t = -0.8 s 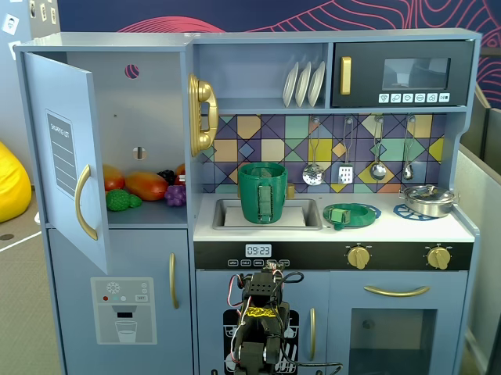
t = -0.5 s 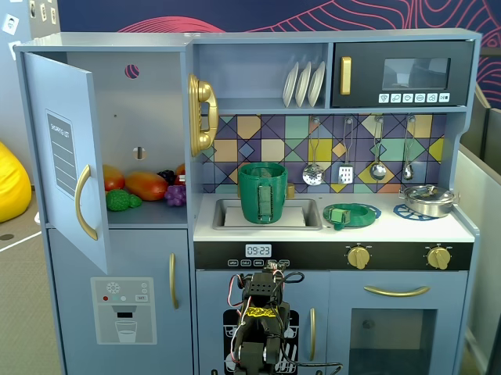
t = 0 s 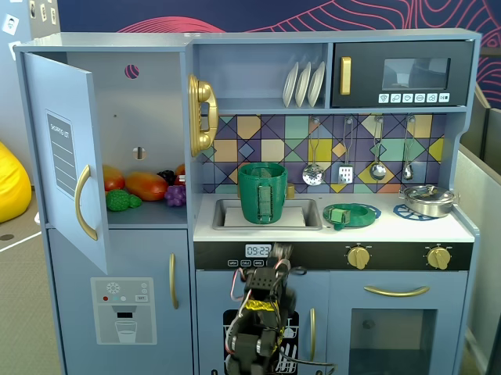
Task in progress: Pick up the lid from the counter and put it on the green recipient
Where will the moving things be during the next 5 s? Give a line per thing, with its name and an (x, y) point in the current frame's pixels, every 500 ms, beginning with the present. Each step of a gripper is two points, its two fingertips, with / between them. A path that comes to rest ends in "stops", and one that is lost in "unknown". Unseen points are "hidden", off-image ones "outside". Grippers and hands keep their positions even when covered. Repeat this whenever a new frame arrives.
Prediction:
green round lid: (349, 215) (349, 215) (349, 215) (349, 215) (349, 215) (349, 215) (350, 215) (349, 209) (337, 192) (310, 159) (281, 150)
black robot gripper: (281, 292)/(287, 293) (305, 225)/(315, 227) (322, 216)/(339, 217) (331, 216)/(350, 220) (335, 216)/(353, 220) (337, 215)/(354, 218) (337, 214)/(352, 216) (334, 208)/(349, 210) (323, 191)/(337, 193) (297, 160)/(312, 162) (271, 153)/(286, 155)

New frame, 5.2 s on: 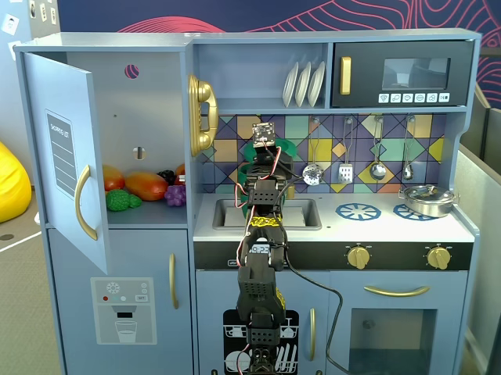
green round lid: (270, 150) (264, 153) (264, 165) stops
black robot gripper: (261, 153)/(276, 154) (255, 155)/(271, 156) (256, 166)/(272, 166) (254, 168)/(270, 168) (253, 168)/(269, 168) (256, 170)/(274, 170) (258, 171)/(282, 171) (259, 179)/(290, 182) (262, 220)/(300, 225) (266, 270)/(296, 268) (266, 300)/(272, 300)

